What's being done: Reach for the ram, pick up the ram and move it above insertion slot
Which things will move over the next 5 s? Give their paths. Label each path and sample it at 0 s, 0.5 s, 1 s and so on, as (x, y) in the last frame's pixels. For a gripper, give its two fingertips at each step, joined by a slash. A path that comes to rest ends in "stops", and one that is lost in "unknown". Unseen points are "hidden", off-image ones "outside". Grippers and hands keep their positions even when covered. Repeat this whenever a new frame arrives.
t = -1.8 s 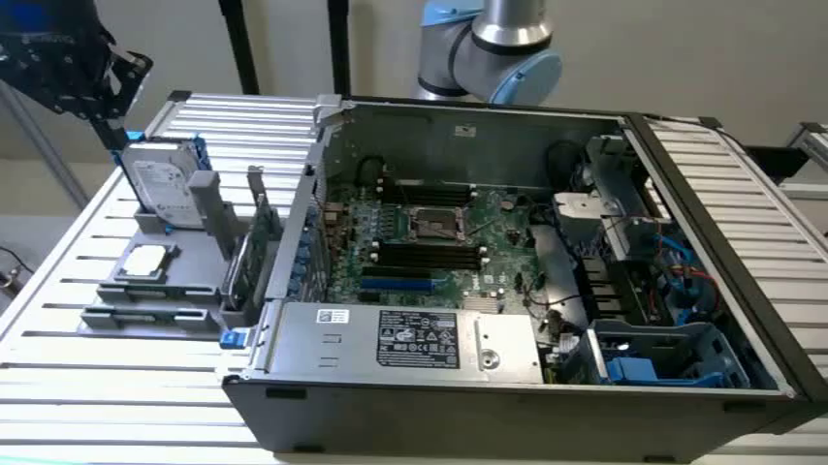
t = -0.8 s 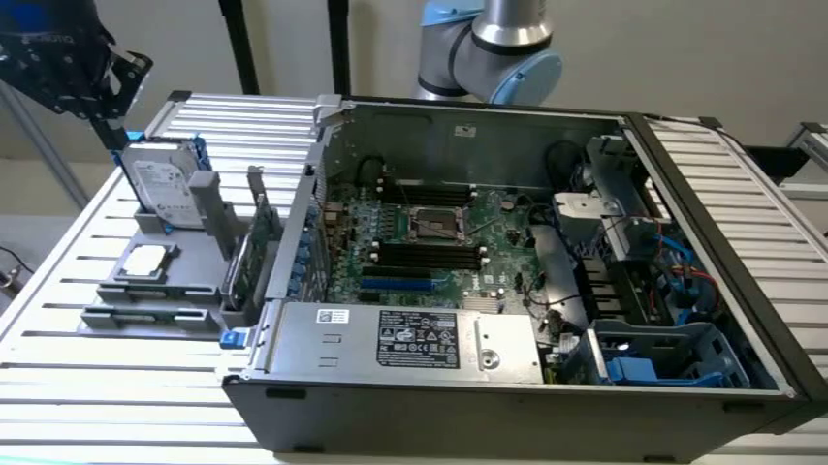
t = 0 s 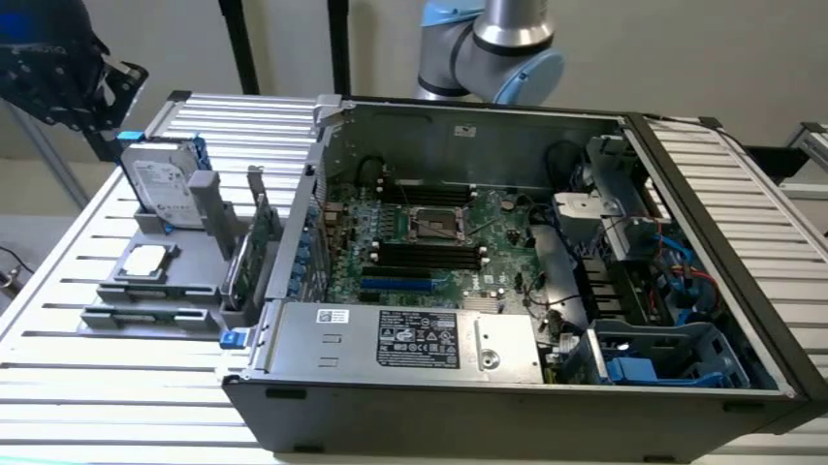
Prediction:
gripper: (116, 153)/(115, 153) (110, 167)/(109, 166) (103, 181)/(102, 181) (99, 194)/(98, 194) (98, 196)/(97, 196) stops

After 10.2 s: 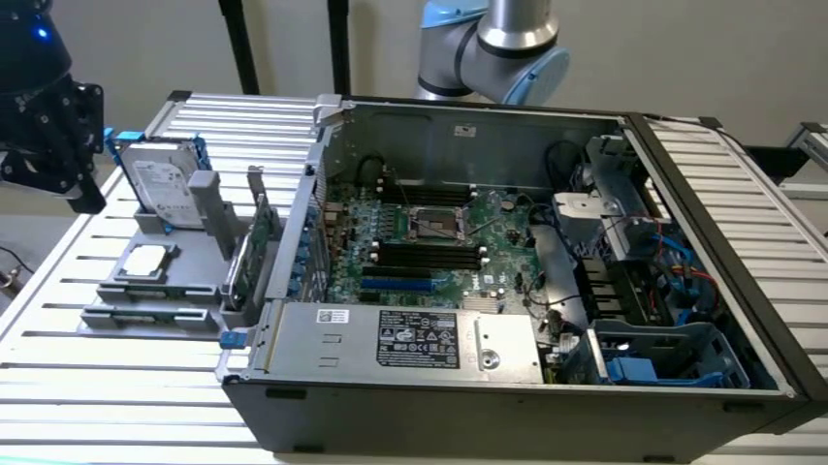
gripper: (94, 210)/(94, 210) (96, 209)/(96, 209) (99, 204)/(91, 215) (105, 199)/(87, 223) (109, 206)/(92, 231) (113, 213)/(97, 238) (117, 220)/(102, 245) (121, 227)/(106, 251) (124, 233)/(109, 257) (125, 239)/(111, 264) (125, 245)/(110, 270)

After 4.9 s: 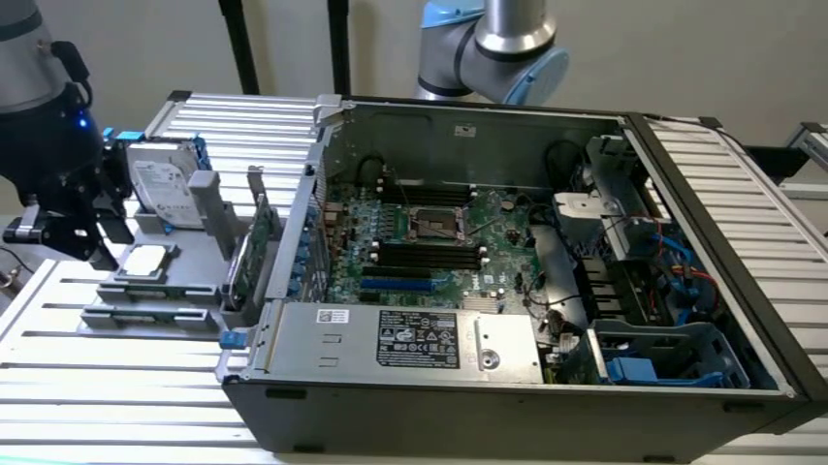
gripper: (125, 244)/(110, 268) (125, 250)/(111, 274) (128, 256)/(113, 280) (130, 263)/(116, 287) (132, 271)/(118, 296) (134, 279)/(121, 304) (137, 285)/(124, 310) (141, 290)/(128, 315) (144, 294)/(131, 319) (147, 299)/(134, 324) (150, 303)/(138, 328)

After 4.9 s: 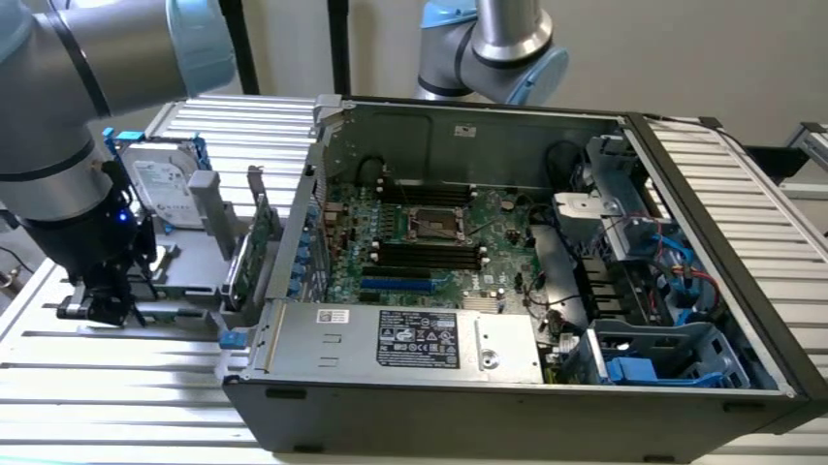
gripper: (149, 303)/(137, 327) (152, 307)/(140, 331) (155, 310)/(144, 334) (156, 309)/(146, 333) (155, 308)/(144, 332) (155, 307)/(144, 331) (156, 307)/(146, 331) (157, 307)/(147, 331) (157, 307)/(148, 330) (155, 315)/(151, 323) (154, 317)/(153, 320)

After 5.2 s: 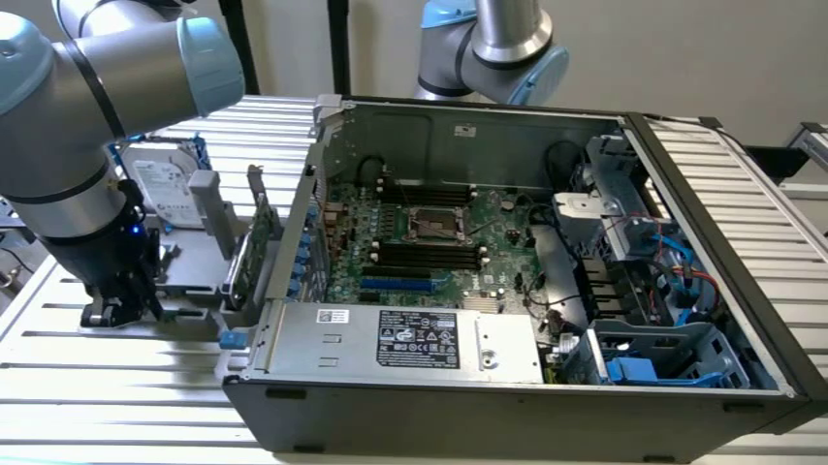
green RAM stick: (150, 318) (150, 318) (150, 318) (150, 317) (149, 315) (145, 309) (139, 300) (132, 289) (128, 276) (129, 263) (133, 248)
gripper: (154, 317)/(153, 320) (154, 317)/(153, 320) (154, 317)/(153, 320) (154, 317)/(153, 320) (152, 315)/(151, 318) (150, 311)/(148, 313) (144, 303)/(143, 306) (136, 292)/(135, 294) (131, 279)/(130, 282) (130, 266)/(128, 269) (136, 251)/(135, 253)

